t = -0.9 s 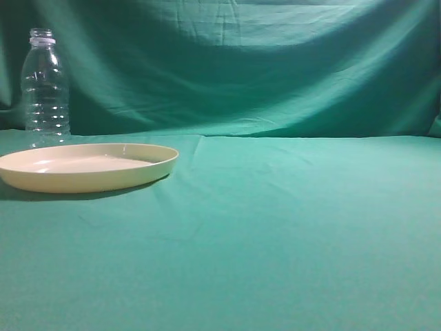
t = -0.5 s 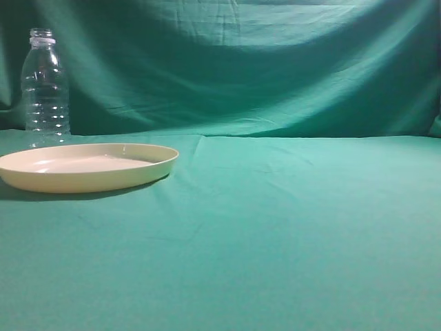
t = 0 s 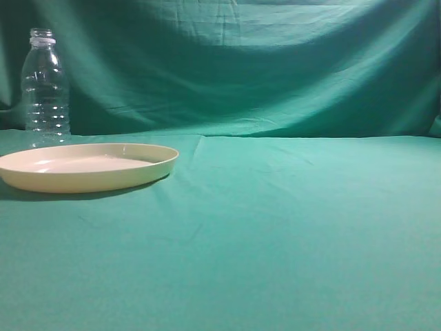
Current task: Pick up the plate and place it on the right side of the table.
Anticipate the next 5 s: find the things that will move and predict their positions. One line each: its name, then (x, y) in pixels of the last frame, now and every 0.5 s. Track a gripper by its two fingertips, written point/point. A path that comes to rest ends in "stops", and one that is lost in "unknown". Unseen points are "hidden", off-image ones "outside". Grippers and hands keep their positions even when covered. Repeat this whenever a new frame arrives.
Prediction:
cream round plate: (87, 167) (87, 167) (87, 167) (87, 167) (87, 167) (87, 167) (87, 167) (147, 124) (211, 77) (356, 96) (416, 140)
black robot gripper: outside outside outside outside outside outside (147, 165)/(189, 165) (204, 112)/(233, 110) (266, 55)/(280, 51) outside outside

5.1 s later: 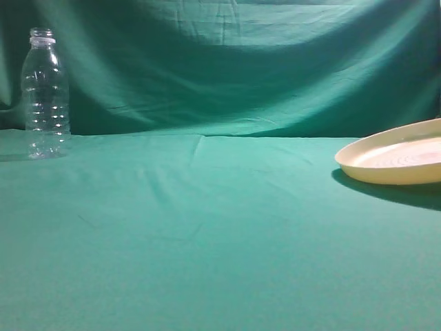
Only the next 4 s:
cream round plate: (420, 151) (424, 168) stops

